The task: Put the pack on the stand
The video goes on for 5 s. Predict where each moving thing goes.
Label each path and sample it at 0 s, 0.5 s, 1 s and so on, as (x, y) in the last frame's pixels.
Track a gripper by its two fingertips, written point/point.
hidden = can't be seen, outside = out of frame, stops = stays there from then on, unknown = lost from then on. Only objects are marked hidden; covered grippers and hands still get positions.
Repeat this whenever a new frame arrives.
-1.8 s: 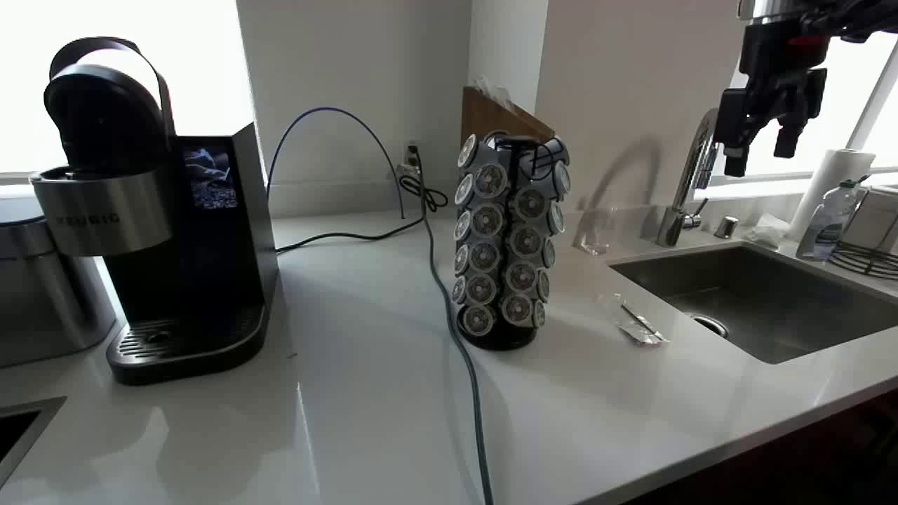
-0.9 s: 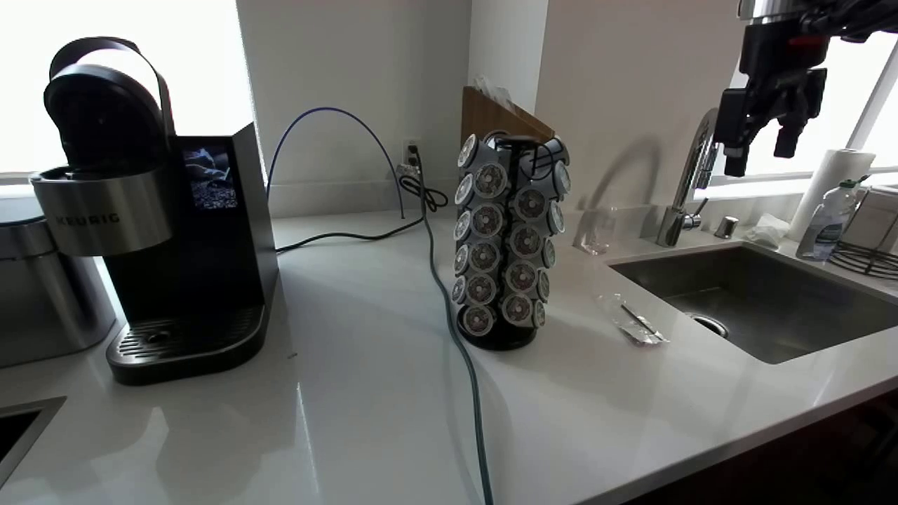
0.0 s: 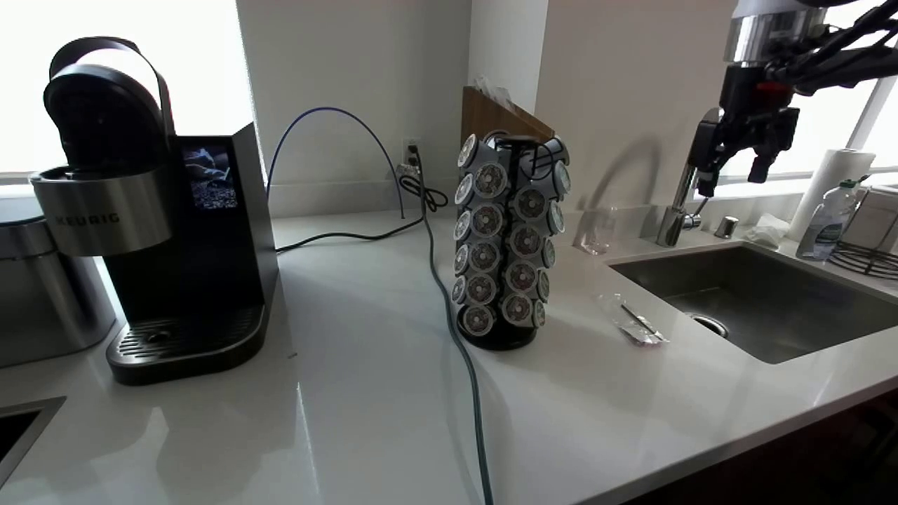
gripper: (753, 182)/(708, 195) (724, 226)/(681, 237) (698, 265)/(655, 276) (696, 265)/(653, 277) (651, 263)/(612, 268) (617, 275)/(582, 279) (610, 278)/(576, 282) (614, 280)/(578, 284) (621, 289)/(585, 293) (621, 294)/(587, 299) (617, 295)/(586, 300)

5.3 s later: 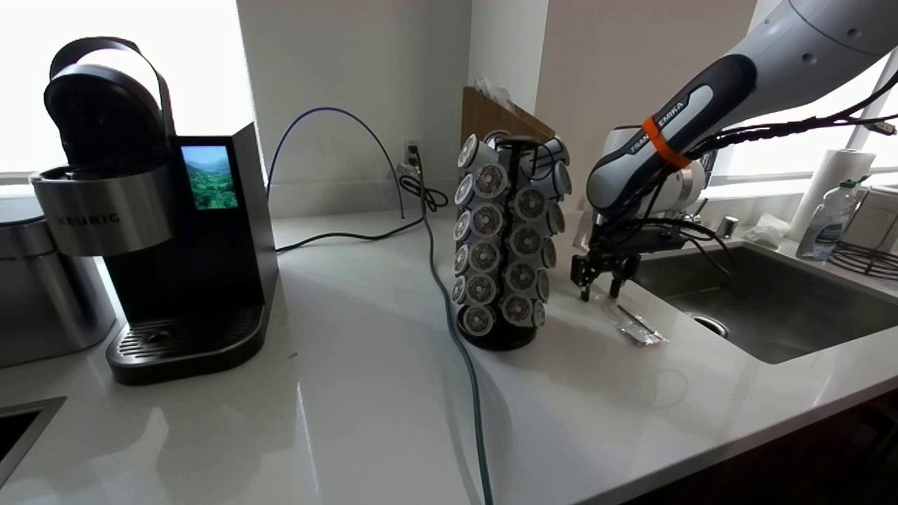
clear plastic cutlery pack: (633, 321) (628, 320) (616, 305) (598, 263) (586, 204) (573, 144) (558, 107) (558, 77) (555, 59) (544, 77) (536, 87)
gripper: (613, 296)/(586, 300) (600, 296)/(587, 298) (590, 294)/(589, 294) (575, 231)/(574, 231) (577, 159)/(576, 159) (563, 104)/(562, 104) (546, 77)/(546, 77) (552, 34)/(552, 35) (533, 13)/(533, 14) (526, 34)/(526, 35) (519, 46)/(519, 47)

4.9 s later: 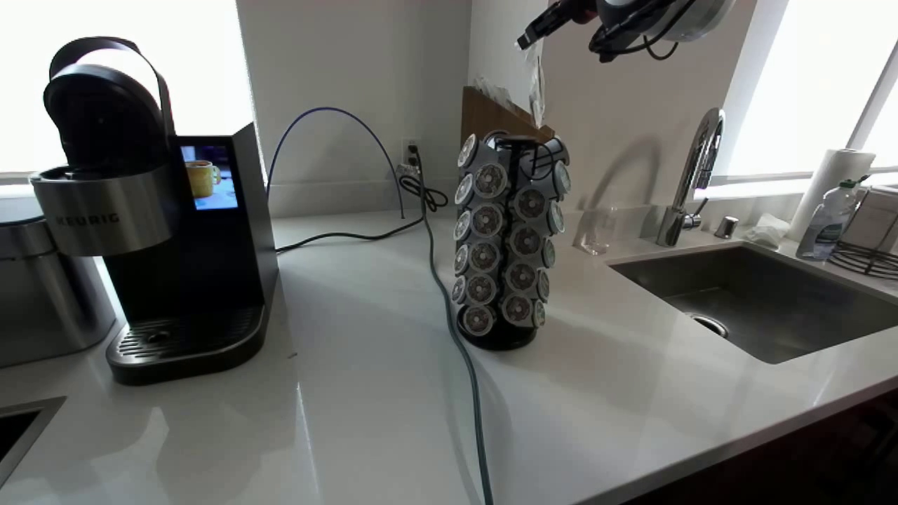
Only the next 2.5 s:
clear plastic cutlery pack: (536, 86) (535, 97) (531, 108) (526, 111) stops
gripper: (520, 44)/(520, 44) (520, 58)/(520, 59) (512, 74)/(512, 75) (520, 73)/(512, 78) (524, 8)/(501, 23) (568, 6)/(545, 22)

